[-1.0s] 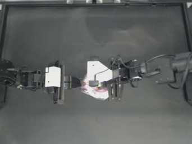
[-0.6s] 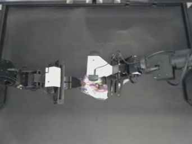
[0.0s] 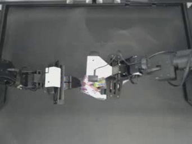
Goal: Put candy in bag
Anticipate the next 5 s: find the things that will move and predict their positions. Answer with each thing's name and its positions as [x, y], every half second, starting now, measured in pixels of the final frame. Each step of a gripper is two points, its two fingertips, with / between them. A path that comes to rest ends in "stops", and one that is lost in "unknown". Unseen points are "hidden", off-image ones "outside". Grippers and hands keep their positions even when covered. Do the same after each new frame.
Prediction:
robot's left gripper: [85, 87]/[85, 88] [86, 86]/[86, 87] [85, 84]/[85, 85] [83, 83]/[83, 84] [78, 83]/[78, 84] [78, 75]/[77, 92] [79, 70]/[79, 92] [75, 64]/[75, 88] [66, 60]/[66, 85] [60, 60]/[60, 86] [55, 61]/[54, 86]
robot's right gripper: [99, 89]/[101, 69] [99, 88]/[101, 66] [106, 85]/[107, 62] [110, 84]/[111, 61] [110, 84]/[111, 61] [110, 84]/[111, 61] [111, 85]/[112, 62] [119, 83]/[120, 60] [129, 81]/[129, 57] [134, 81]/[135, 57] [140, 80]/[140, 56]

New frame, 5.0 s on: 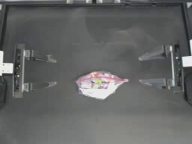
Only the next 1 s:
robot's left gripper: [55, 61]/[54, 86] [47, 60]/[46, 86] [42, 59]/[41, 85]
robot's right gripper: [140, 80]/[140, 56] [143, 80]/[143, 56] [147, 79]/[147, 55]

